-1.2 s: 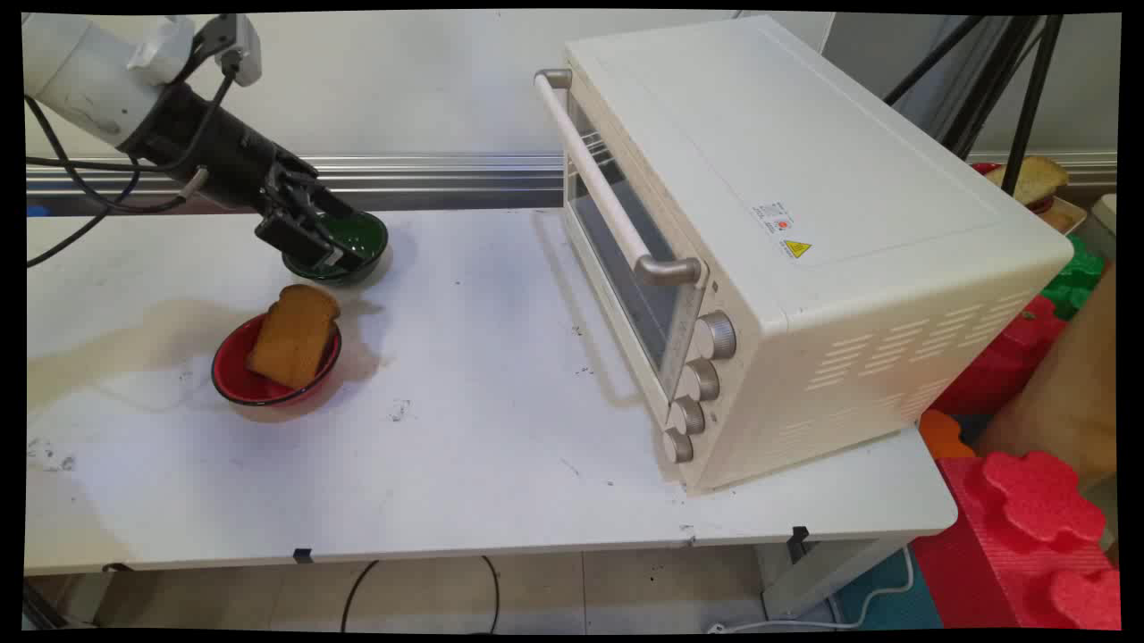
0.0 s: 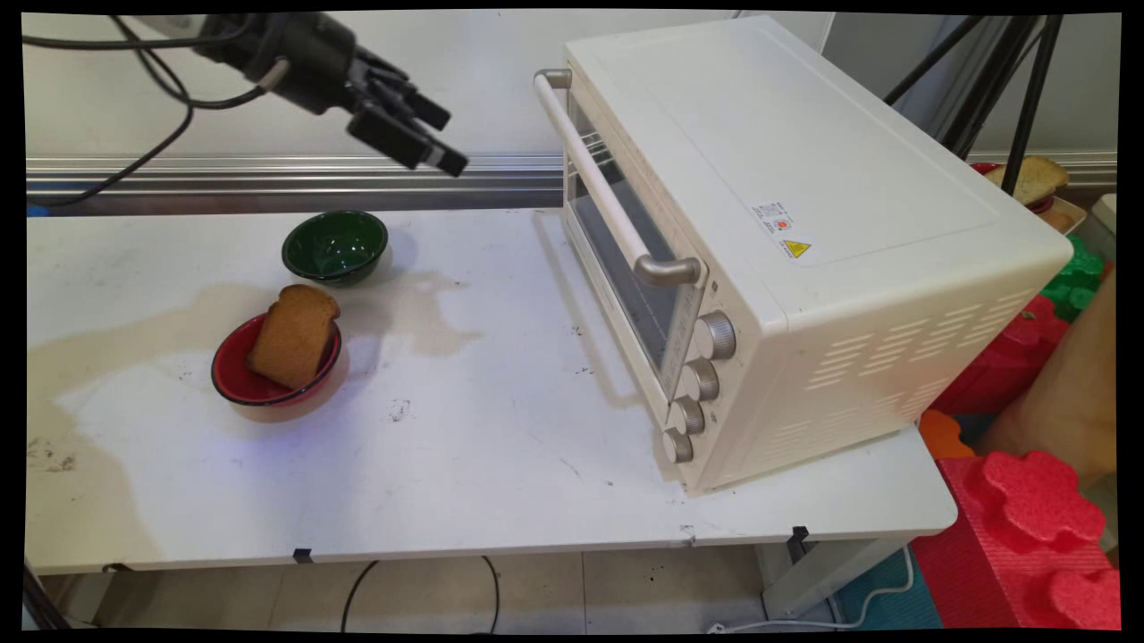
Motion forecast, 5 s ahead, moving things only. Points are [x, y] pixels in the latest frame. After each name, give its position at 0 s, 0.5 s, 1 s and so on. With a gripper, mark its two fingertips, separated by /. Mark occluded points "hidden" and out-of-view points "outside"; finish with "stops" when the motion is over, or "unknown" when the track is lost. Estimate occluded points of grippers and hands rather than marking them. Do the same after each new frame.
glass oven door with handle: [620, 234] [620, 234] [620, 234] [620, 234] [620, 234] [619, 235] [612, 238] [595, 245] [574, 255] [550, 272] [534, 287]
black robot gripper: [461, 170]/[445, 121] [523, 157]/[503, 109] [581, 147]/[557, 102] [597, 146]/[575, 124] [610, 150]/[588, 146] [619, 164]/[599, 167] [607, 180]/[591, 181] [573, 196]/[559, 198] [532, 218]/[519, 220] [493, 258]/[481, 260] [467, 296]/[456, 295]

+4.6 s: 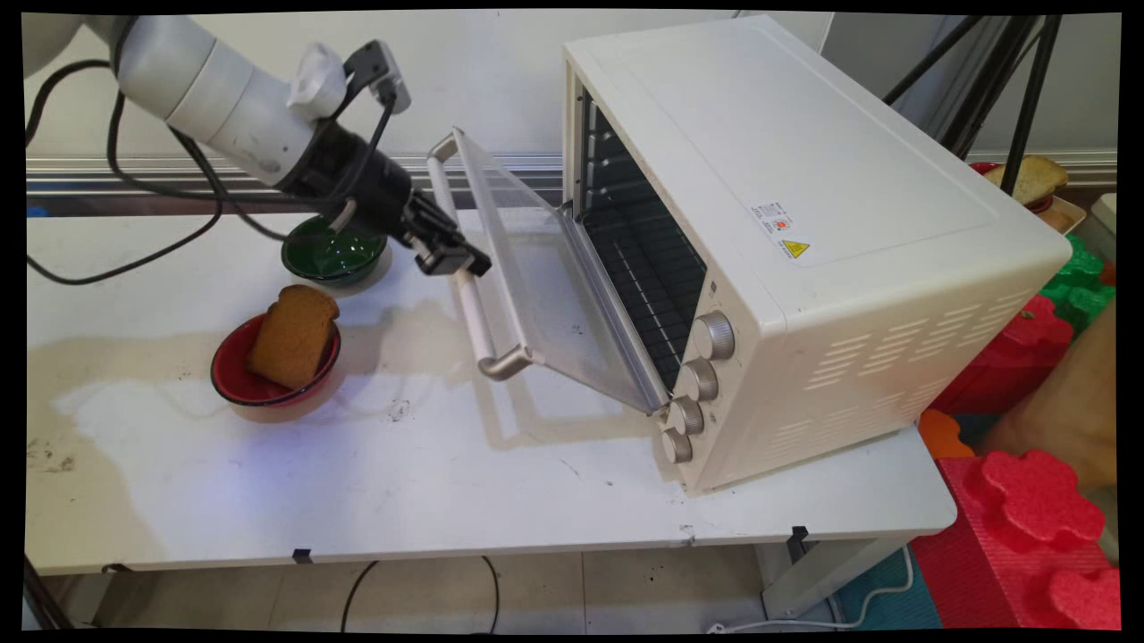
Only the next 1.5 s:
glass oven door with handle: [545, 275] [532, 290] [525, 304] [520, 313]
black robot gripper: [486, 266]/[474, 268] [463, 303]/[452, 301] [452, 335]/[444, 328] [445, 355]/[440, 345]

